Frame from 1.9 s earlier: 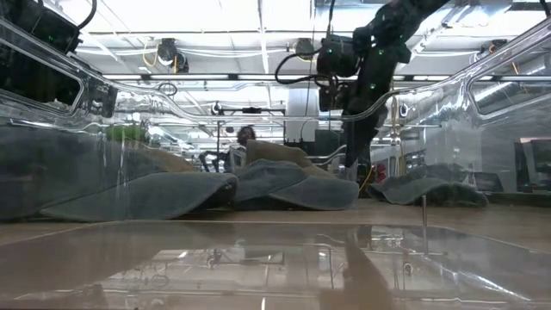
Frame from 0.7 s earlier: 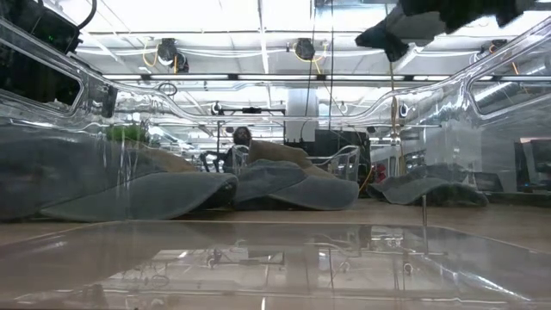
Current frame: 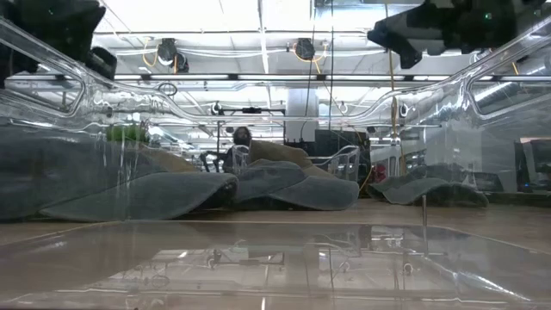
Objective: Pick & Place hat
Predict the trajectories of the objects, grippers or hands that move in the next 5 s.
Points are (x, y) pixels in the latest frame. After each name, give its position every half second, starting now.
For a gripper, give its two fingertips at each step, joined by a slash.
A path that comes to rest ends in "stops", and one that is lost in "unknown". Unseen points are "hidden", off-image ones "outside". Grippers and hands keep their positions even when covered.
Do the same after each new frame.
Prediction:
tan baseball cap: (176, 173) (176, 173) (176, 173) (176, 173) (177, 173) (182, 172) (192, 172) (198, 171) stops
blue-gray baseball cap: (291, 185) (291, 185) (291, 185) (291, 185) (291, 185) (291, 185) (307, 186) (316, 186) stops
robot's left gripper: (105, 11)/(99, 6) (131, 52)/(128, 47) (116, 141)/(124, 129) (98, 166)/(120, 151) (113, 180)/(135, 167) (147, 177)/(163, 160) (180, 136)/(184, 110) (171, 123)/(169, 117) (180, 146)/(170, 150) (187, 166)/(178, 172) (184, 170)/(183, 170)

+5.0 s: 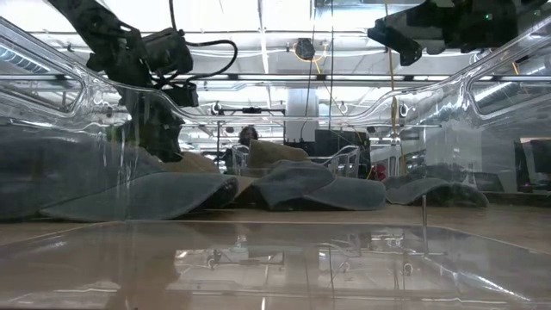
tan baseball cap: (198, 175) (191, 164) (182, 137) (185, 116) (200, 93) (226, 75) (261, 83) (287, 98) (290, 130) (298, 138) (297, 139)
robot's left gripper: (184, 170)/(183, 170) (181, 148)/(180, 148) (181, 114)/(181, 114) (181, 100)/(181, 100) (191, 83)/(191, 83) (216, 61)/(216, 61) (247, 72)/(247, 72) (288, 82)/(288, 82) (290, 110)/(290, 109) stops

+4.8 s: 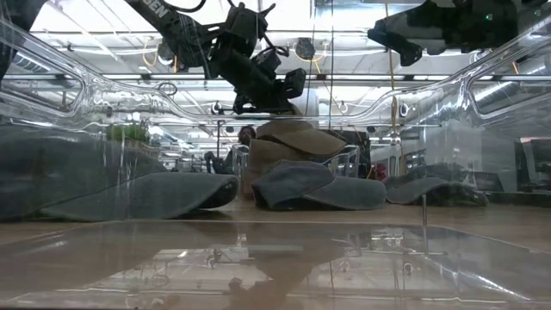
tan baseball cap: (298, 139) (297, 140) (293, 146) (291, 150) stops
robot's left gripper: (292, 112)/(292, 112) (292, 113)/(292, 113) (295, 123)/(295, 123) (300, 140)/(300, 140) (301, 135)/(305, 134) (296, 107)/(304, 105) (283, 69)/(292, 62) (241, 34)/(241, 19) (183, 65)/(178, 48) (172, 47)/(165, 32) (172, 48)/(165, 33)
robot's right gripper: (375, 27)/(369, 34) (375, 27)/(369, 34) (375, 27)/(369, 34) (375, 27)/(369, 34) (375, 27)/(369, 34) (375, 28)/(369, 35) (375, 31)/(370, 38) (378, 49)/(373, 56) (387, 108)/(389, 111) (410, 129)/(419, 129) (378, 161)/(388, 162)

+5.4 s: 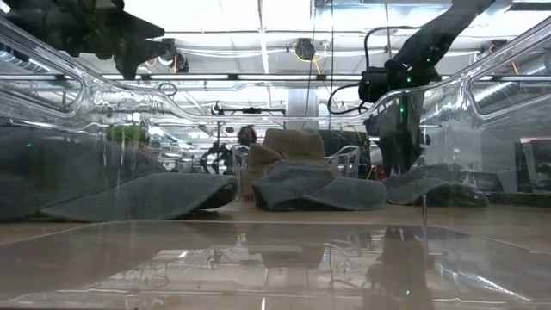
dark gray baseball cap: (428, 186) (429, 184) (432, 183) (452, 177) (439, 177) (455, 182) (465, 184) (465, 184) (466, 186) (459, 175) (436, 149)
robot's right gripper: (388, 171)/(400, 170) (397, 184)/(409, 183) (395, 180)/(395, 180) (430, 152)/(430, 152) (403, 150)/(402, 151) (447, 137)/(454, 142) (439, 132)/(443, 132) (450, 157)/(450, 154) (467, 177)/(465, 173) (457, 167)/(457, 166) (419, 108)/(419, 108)

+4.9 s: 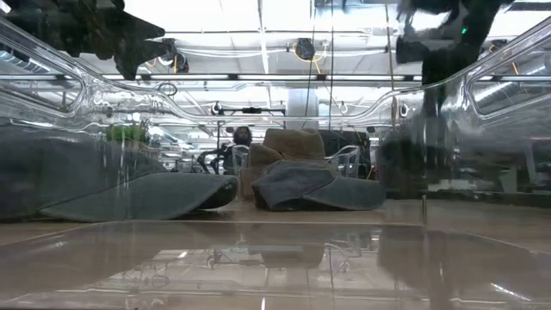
dark gray baseball cap: (448, 159) (390, 108) (350, 73) (337, 63) (334, 65) (328, 58) (322, 49) (317, 50) (303, 61) (298, 61) (303, 62)
robot's left gripper: (172, 48)/(166, 33) (173, 36)/(166, 19) (175, 34)/(171, 14) (183, 58)/(183, 35) (217, 65)/(217, 40) (267, 47)/(269, 4) (264, 68)/(271, 31) (266, 54)/(271, 14) (279, 32)/outside outside (293, 33)/outside
robot's right gripper: (424, 121)/(424, 121) (383, 64)/(383, 64) (347, 46)/(347, 46) (345, 43)/(345, 43) (329, 34)/(329, 34) (323, 28)/(323, 28) (323, 17)/(323, 17) (320, 15)/(320, 15) (307, 33)/(307, 33) (306, 42)/(306, 42) (308, 27)/(308, 27)

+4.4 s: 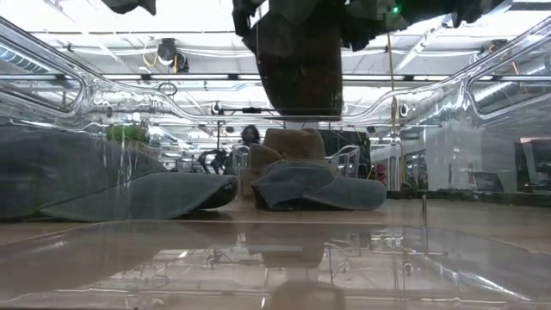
dark gray baseball cap: (297, 60) (302, 62) (307, 64) (303, 56) (284, 33) (266, 11) (272, 12) (294, 30) (347, 65) (343, 93) (335, 103)
robot's left gripper: outside (292, 27)/outside (293, 28)/outside (292, 29)/(298, 4) (289, 1)/outside outside outside outside outside outside outside
robot's right gripper: (306, 42)/(306, 42) (307, 32)/(307, 32) (312, 33)/(312, 33) (312, 36)/(312, 36) (315, 46)/(318, 44) (342, 25)/(349, 31) (348, 14)/(355, 22) stops

